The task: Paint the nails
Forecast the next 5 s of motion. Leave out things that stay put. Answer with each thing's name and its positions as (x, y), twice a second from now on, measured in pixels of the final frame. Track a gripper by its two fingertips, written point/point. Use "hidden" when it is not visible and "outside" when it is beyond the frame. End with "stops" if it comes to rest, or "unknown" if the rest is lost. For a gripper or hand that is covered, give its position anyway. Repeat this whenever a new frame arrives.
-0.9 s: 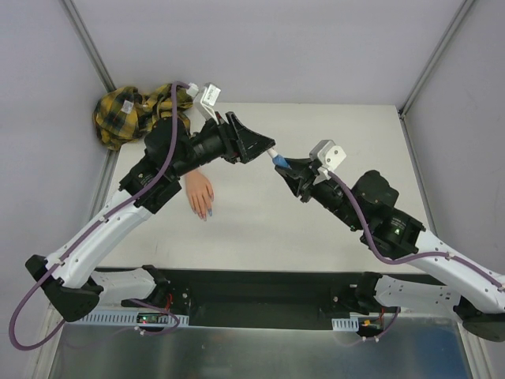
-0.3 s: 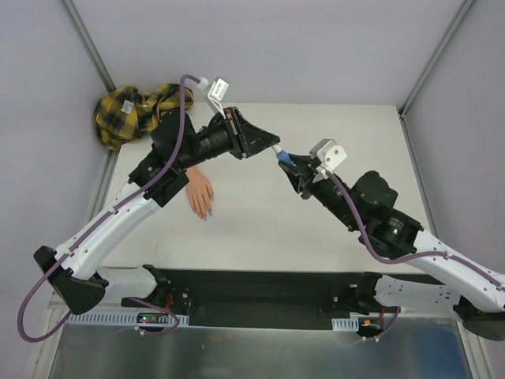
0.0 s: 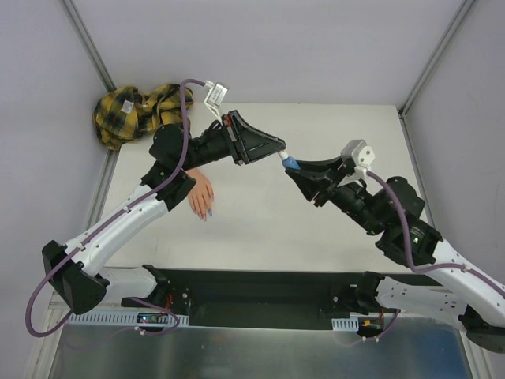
blue nail polish bottle: (289, 161) (282, 178) (280, 169) (278, 163) (283, 167) (283, 175) (277, 178) (271, 180) hidden hidden hidden
robot's left gripper: (285, 144)/(286, 145) (277, 161)/(275, 164) (264, 150)/(266, 165) (268, 148)/(276, 148) (282, 150)/(282, 150) (281, 162)/(280, 163) (269, 167)/(270, 169) (272, 166)/(274, 168) (303, 216)/(305, 219) (311, 235)/(313, 238) (307, 239)/(309, 242)
robot's right gripper: (288, 166)/(293, 161) (283, 183)/(284, 178) (281, 180)/(283, 174) (278, 169)/(283, 164) (283, 174)/(288, 169) (286, 183)/(288, 179) (296, 180)/(310, 168) (337, 182)/(361, 175) (366, 193)/(391, 189) (368, 199)/(393, 195) (368, 201)/(393, 198)

